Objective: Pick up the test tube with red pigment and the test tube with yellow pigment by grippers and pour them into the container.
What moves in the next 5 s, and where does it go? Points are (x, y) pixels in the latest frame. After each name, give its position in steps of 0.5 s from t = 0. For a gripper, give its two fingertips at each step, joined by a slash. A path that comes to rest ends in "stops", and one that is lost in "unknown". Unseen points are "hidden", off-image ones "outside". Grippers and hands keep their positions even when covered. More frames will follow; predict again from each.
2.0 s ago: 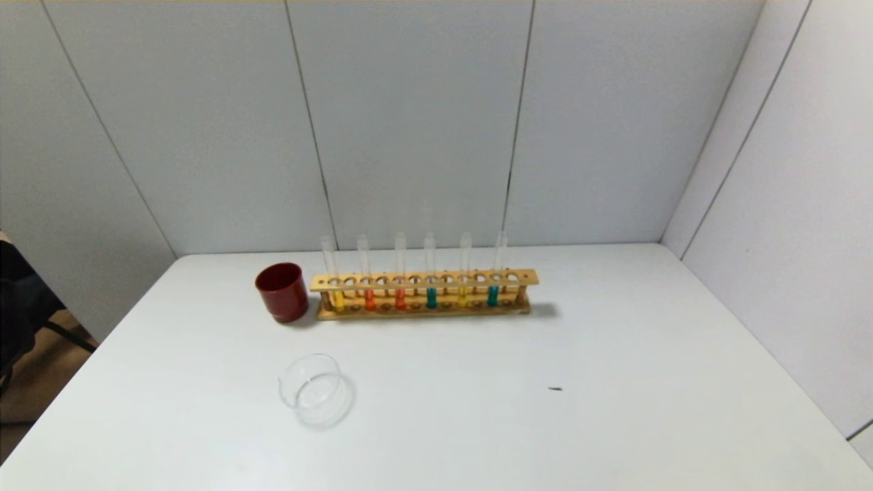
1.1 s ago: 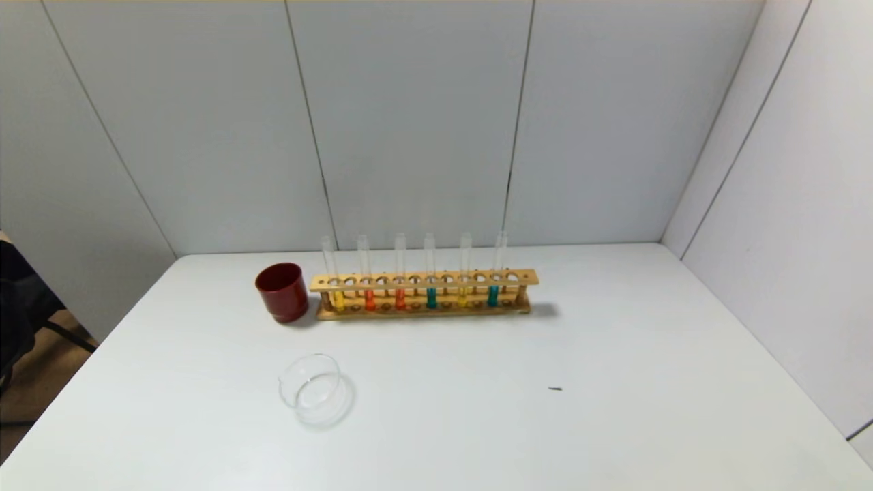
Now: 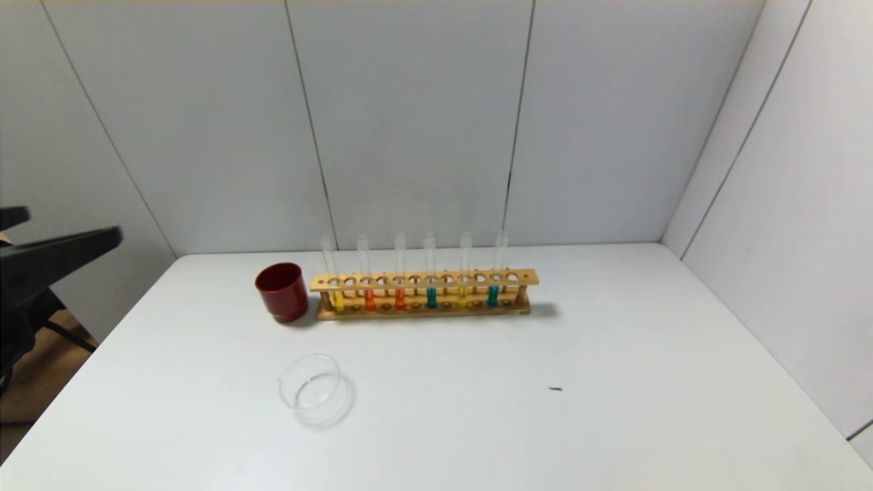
test tube with yellow liquid: (333, 273) (333, 273) (333, 273) (333, 273) (333, 273) (332, 271) (330, 263) (328, 254) (310, 227) (261, 245) (233, 285)
robot's left gripper: (65, 212)/(144, 224) (237, 191)/(291, 198) (281, 221)/(327, 226) (293, 237)/(338, 240) (299, 242)/(344, 248) (310, 251)/(344, 255) (331, 253)/(338, 254) (329, 235)/(336, 237) (302, 181)/(310, 182) (247, 229)/(255, 232) (231, 263)/(235, 272)

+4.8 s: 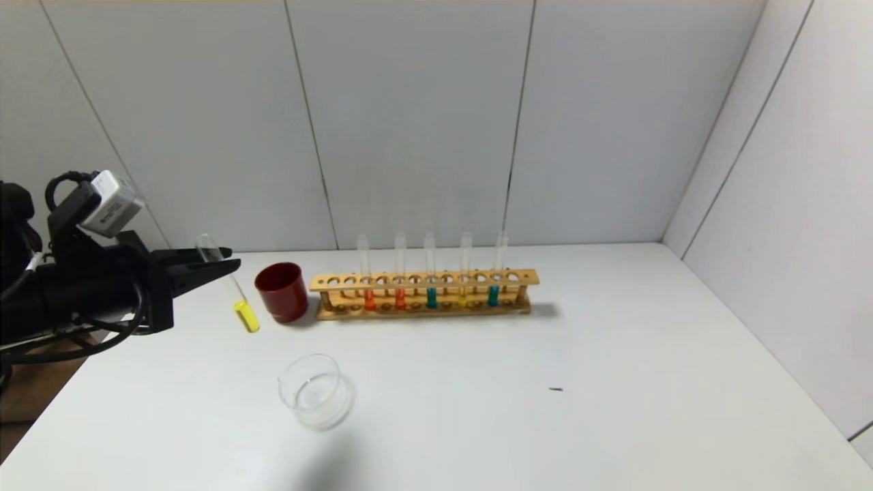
test tube with yellow liquid: (228, 282) (240, 288) (251, 293) (261, 295) (267, 287) (271, 281) (276, 282) (281, 280) (291, 278) stops
robot's left gripper: (228, 261)/(233, 268) (238, 266)/(242, 276) (263, 283)/(266, 295) (275, 281)/(277, 293) (274, 287)/(276, 298) (282, 282)/(284, 292) (285, 286)/(287, 296) (291, 284)/(293, 294) (300, 288)/(302, 297) (300, 293)/(301, 302) (300, 296)/(301, 304)

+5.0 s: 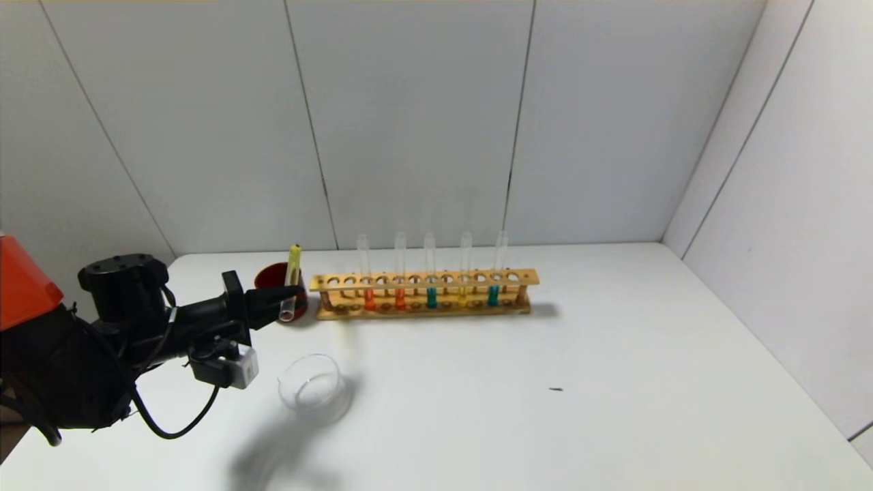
test tube with yellow liquid: (292, 284) (291, 287) (297, 295) (296, 302) (296, 306) (296, 307) (296, 308) (295, 307) (294, 303) (291, 299) (289, 296)
robot's left gripper: (300, 296)/(301, 304) (301, 300)/(301, 308) (306, 310)/(307, 318) (305, 318)/(305, 326) (305, 323)/(305, 331) (305, 326)/(305, 333) (306, 325)/(305, 333) (305, 324)/(305, 331) (303, 321)/(303, 327) stops

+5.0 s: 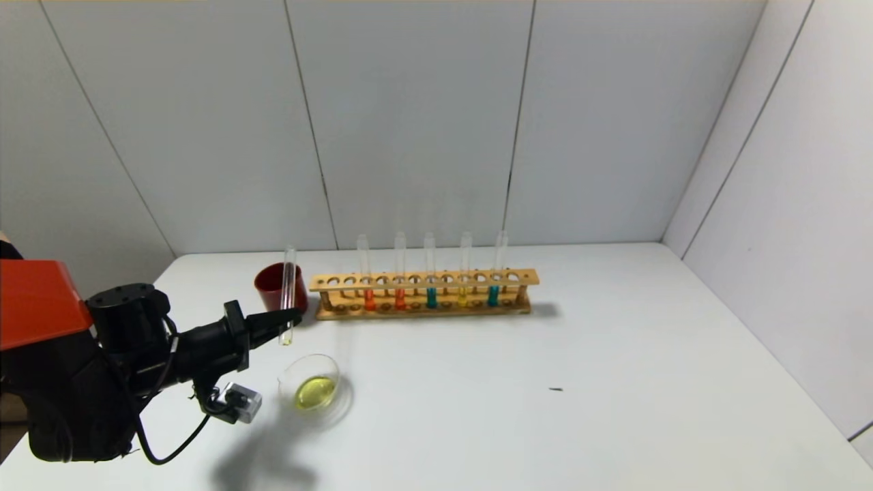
test tube with yellow liquid: (289, 296) (292, 297) (291, 296) (283, 294) (273, 283) hidden hidden hidden hidden hidden hidden
robot's left gripper: (298, 317)/(298, 323) (302, 320)/(301, 325) (301, 321)/(300, 325) (296, 320)/(295, 325) (284, 272)/(285, 280) (269, 251)/(276, 260) (246, 199)/(258, 204) (263, 208)/(274, 211) (275, 222)/(285, 224) (280, 239)/(289, 240) (282, 251)/(290, 252)

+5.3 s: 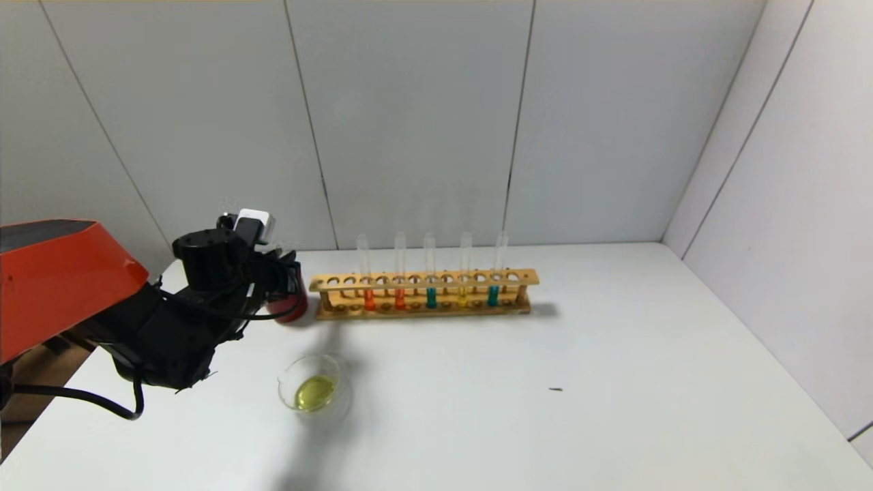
test tube with red liquid: (366, 273) (366, 273) (366, 273) (366, 273) (366, 273) (366, 273) (366, 273) (366, 273) (366, 273) (364, 267) (355, 239)
robot's left gripper: (285, 255)/(294, 256) (272, 257)/(308, 262) (261, 248)/(314, 256) (254, 226)/(314, 239) (292, 258)/(354, 282) (313, 257)/(372, 278) (327, 245)/(378, 257) (336, 244)/(385, 256) (352, 244)/(379, 251) (365, 247)/(372, 249) (360, 222)/(368, 224)

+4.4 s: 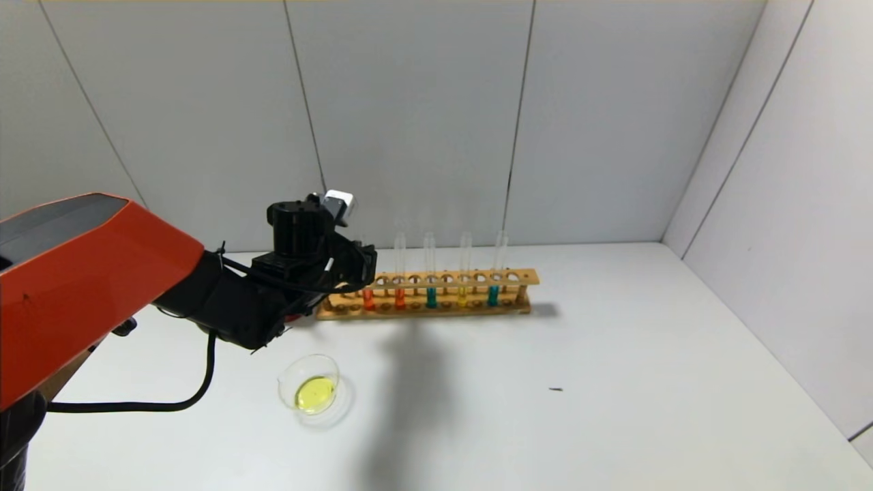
test tube with red liquid: (366, 273) (357, 245) (348, 217) (332, 205) (285, 253) (245, 297) (242, 325) (247, 348) (250, 338) (252, 327) (269, 327)
robot's left gripper: (364, 247)/(372, 249) (363, 232)/(370, 234) (348, 167)/(357, 169) (333, 173)/(342, 175) (279, 241)/(288, 248) (250, 274)/(257, 284) (256, 330)/(259, 342) (262, 345)/(264, 357) (252, 332)/(253, 343) (270, 332)/(269, 343) (287, 340)/(286, 350)

